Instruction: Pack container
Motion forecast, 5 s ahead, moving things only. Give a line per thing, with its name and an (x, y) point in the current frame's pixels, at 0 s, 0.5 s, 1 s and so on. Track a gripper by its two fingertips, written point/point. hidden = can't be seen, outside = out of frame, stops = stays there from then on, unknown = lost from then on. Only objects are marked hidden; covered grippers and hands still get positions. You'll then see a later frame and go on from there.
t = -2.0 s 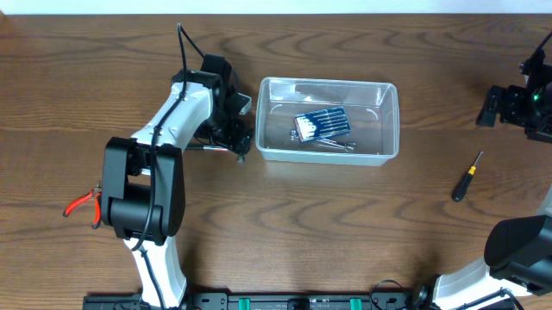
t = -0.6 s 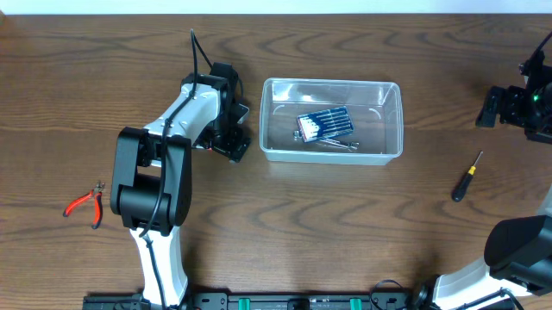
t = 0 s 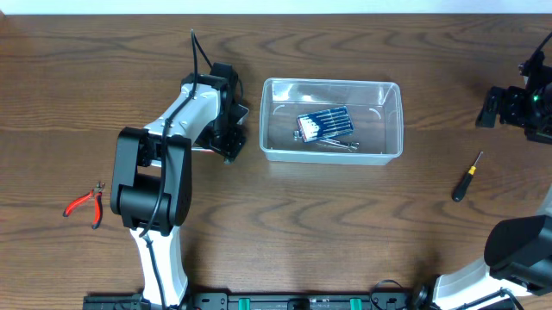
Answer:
small black-handled hammer: (191, 149) (191, 152) (190, 154) (190, 156) (190, 156) (188, 153) (185, 142) (185, 138) (202, 125) (218, 122) (245, 117)
robot's left gripper: (208, 146)/(232, 158) (212, 148)/(227, 156) (216, 150)/(223, 154) (216, 150)/(223, 154) (216, 151)/(222, 154) (215, 152)/(221, 155) (212, 133)/(218, 137) (211, 132)/(217, 135) (225, 116)/(230, 118) (248, 110)/(253, 113) (289, 112)/(293, 116)

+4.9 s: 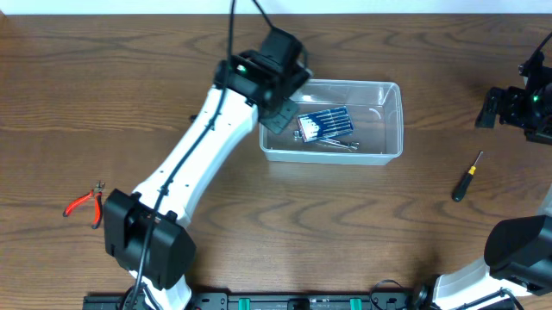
clear plastic container: (331, 121) (331, 121) (331, 121) (331, 121) (317, 121) (301, 121) (297, 122) stops
small black-handled hammer: (231, 120) (282, 112) (309, 110) hidden hidden hidden hidden (276, 124) stops
blue precision screwdriver set: (325, 124) (325, 124) hidden hidden hidden (302, 122) stops
silver wrench: (327, 141) (327, 141) (327, 141) (327, 141) (314, 142) (300, 142) (295, 142) stops
robot's left gripper: (275, 110)/(279, 114) (324, 107)/(328, 111) (355, 106)/(358, 110) (345, 113)/(349, 117) (313, 104)/(317, 106) (307, 112)/(311, 114) (297, 111)/(316, 122) (264, 82)/(302, 102) (76, 136)/(120, 110) (89, 177)/(131, 160) (99, 181)/(141, 175)

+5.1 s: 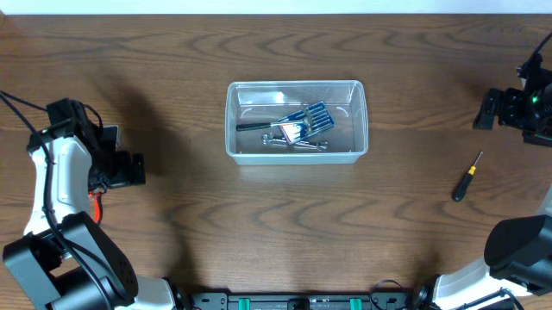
red-handled pliers: (88, 203) (88, 203) (88, 203) (88, 203) (89, 203) (94, 201) (100, 196) (109, 182) (124, 153) (139, 125) hidden
robot's left gripper: (98, 186)/(141, 180) (81, 197)/(124, 187) (88, 204)/(129, 195) (95, 206)/(134, 197) (99, 204)/(131, 197) (103, 202)/(125, 197) (107, 196)/(118, 194) (110, 194)/(113, 193) (110, 192)/(111, 192) (140, 138)/(141, 138) (264, 74)/(265, 74)

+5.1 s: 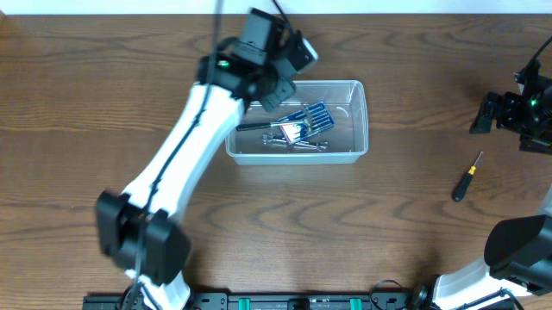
red-handled pliers: hidden (267, 110) (276, 115) stops
robot's left gripper: (278, 80)/(279, 81) (276, 110)/(280, 115) (268, 106)/(285, 125) (121, 92)/(172, 99) (57, 146)/(101, 124) (81, 163)/(122, 142) stops
robot's right gripper: (472, 131)/(520, 148) (471, 131)/(519, 147) (471, 131)/(519, 148) (469, 125)/(514, 148) (480, 138)/(525, 166) (454, 167)/(492, 193) (447, 170)/(482, 193) (445, 172)/(480, 195) (446, 170)/(480, 193) (446, 169)/(481, 192) (452, 173)/(474, 188)

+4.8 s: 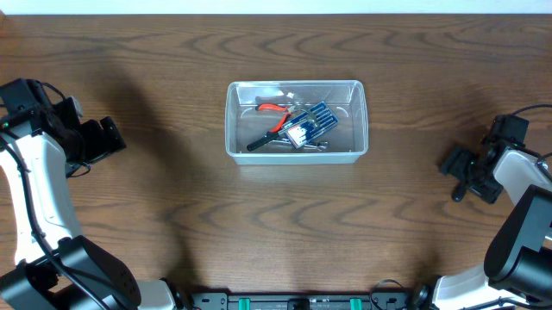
black and yellow screwdriver: (467, 178) (467, 178) (465, 176) (463, 175) (405, 157) (347, 140) (298, 133) (300, 145) (304, 152) stops
robot's left gripper: (82, 163)/(122, 142) (82, 163)/(122, 142) (82, 163)/(122, 142) (82, 163)/(122, 142) (86, 160)/(126, 140) (89, 158)/(130, 139) (89, 158)/(130, 139) (89, 158)/(130, 139) (93, 157)/(132, 138) (150, 122)/(193, 122) (162, 129)/(208, 135)
robot's right gripper: (448, 170)/(479, 190) (456, 176)/(470, 185) (458, 178)/(466, 182) (459, 181)/(463, 184) (446, 127)/(451, 127) (338, 96)/(340, 91) (305, 137)/(306, 133) (304, 151)/(305, 126) (301, 145)/(310, 112) (410, 31)/(457, 20) (453, 75)/(487, 81)

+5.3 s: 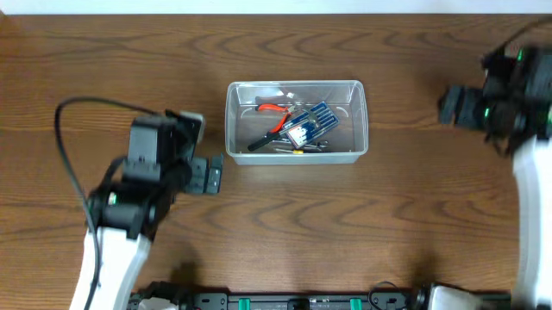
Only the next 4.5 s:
robot's left gripper: (172, 155)/(218, 165) (141, 169)/(194, 172) (141, 169)/(194, 172) (141, 169)/(194, 172) (141, 169)/(194, 172) (141, 169)/(194, 173) (141, 169)/(194, 173) (141, 169)/(194, 173) (141, 194)/(193, 197) (150, 167)/(198, 167)
robot's right gripper: (436, 106)/(483, 113) (410, 174)/(458, 176) (407, 190)/(455, 192) (416, 194)/(467, 194) (407, 182)/(458, 177) (399, 174)/(448, 170) (395, 175)/(443, 170) stops

